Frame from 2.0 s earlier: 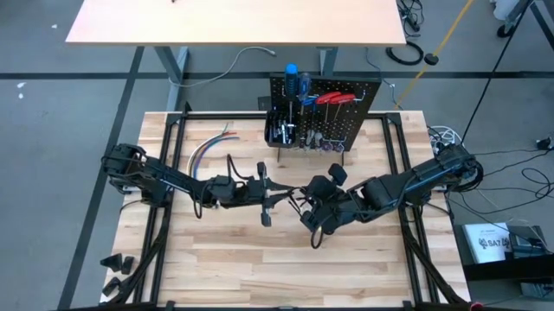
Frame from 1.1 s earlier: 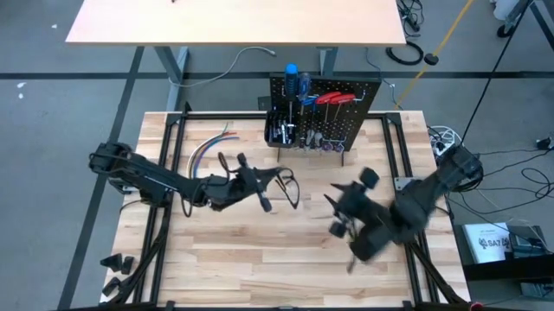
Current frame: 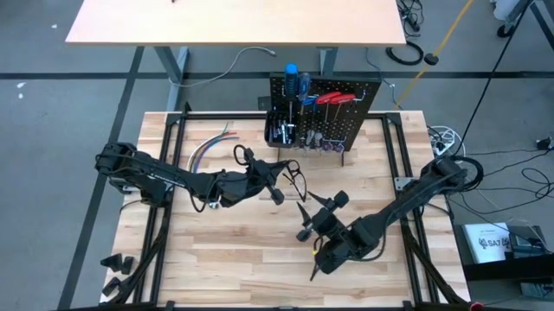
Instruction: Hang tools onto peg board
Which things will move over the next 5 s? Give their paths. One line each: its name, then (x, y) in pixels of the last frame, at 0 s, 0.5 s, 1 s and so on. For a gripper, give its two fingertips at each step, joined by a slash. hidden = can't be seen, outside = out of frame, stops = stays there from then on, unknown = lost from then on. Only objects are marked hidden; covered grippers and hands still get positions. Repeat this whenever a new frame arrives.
black-framed safety glasses: (295, 179) (298, 176) (304, 172) (314, 167) (340, 157) (362, 147) (364, 135) (366, 131) (365, 136) (366, 131) (367, 126)
robot's left gripper: (287, 161)/(287, 161) (287, 161)/(287, 161) (288, 163)/(289, 164) (279, 161)/(285, 172) (270, 156)/(276, 167) (266, 146)/(273, 156) (265, 141)/(272, 150) stops
robot's right gripper: (299, 202)/(309, 193) (296, 197)/(303, 191) (302, 194)/(302, 194) (331, 184)/(332, 183) (363, 175)/(363, 174) (373, 158)/(374, 158) (380, 148)/(380, 148) (383, 144)/(383, 144) (384, 148)/(384, 148) (388, 141)/(388, 141) (388, 134)/(388, 134)

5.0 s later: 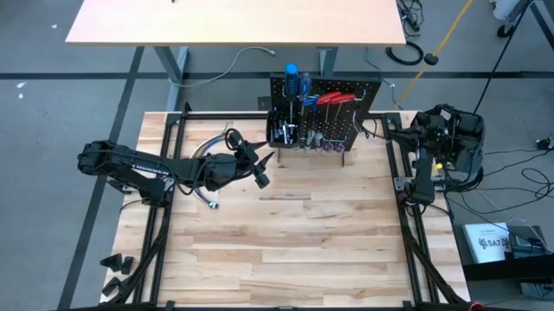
robot's left gripper: (267, 142)/(274, 152) (267, 142)/(274, 152) (267, 142)/(274, 152) (267, 142)/(274, 152) (267, 142)/(274, 152) (267, 143)/(274, 152) (268, 146)/(274, 156) (269, 147)/(275, 157) (270, 147)/(276, 157) (272, 149)/(277, 159) (273, 152)/(278, 163)
robot's right gripper: (388, 134)/(388, 134) (388, 134)/(388, 133) (388, 127)/(388, 127) (388, 121)/(388, 121) (388, 124)/(388, 118) (388, 131)/(387, 123) (384, 151)/(383, 145) (394, 128)/(394, 128) (400, 118)/(400, 118) (389, 113)/(389, 113) (390, 110)/(390, 110)

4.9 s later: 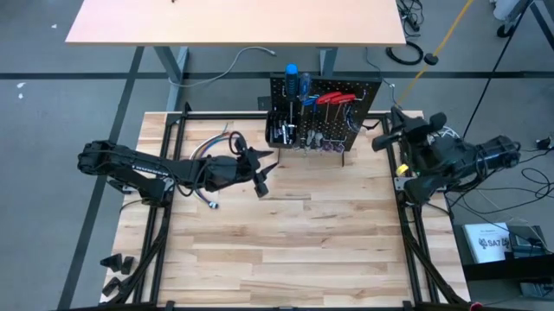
robot's left gripper: (273, 151)/(278, 162) (273, 153)/(277, 163) (273, 152)/(278, 162) (273, 152)/(278, 162) (273, 156)/(277, 167) (279, 167)/(282, 179) (260, 151)/(264, 164) (245, 154)/(248, 165) (236, 160)/(240, 170) (231, 162)/(234, 172) (229, 165)/(232, 174)
robot's right gripper: (391, 108)/(391, 108) (387, 117)/(387, 117) (377, 116)/(377, 116) (372, 113)/(372, 113) (377, 115)/(377, 115) (321, 167)/(321, 167) (303, 175)/(303, 175) (310, 175)/(310, 175) (323, 175)/(323, 175) (336, 178)/(336, 178) (341, 180)/(341, 180)

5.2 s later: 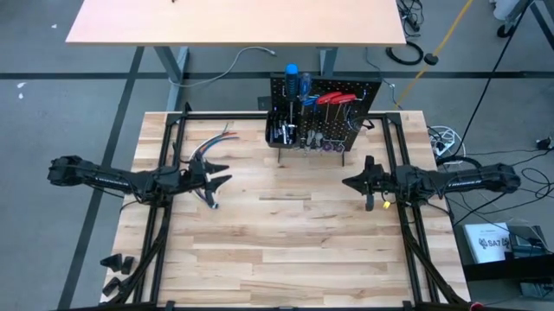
robot's left gripper: (229, 167)/(232, 176) (226, 167)/(229, 176) (224, 171)/(226, 181) (220, 174)/(220, 184) (221, 180)/(220, 190) stops

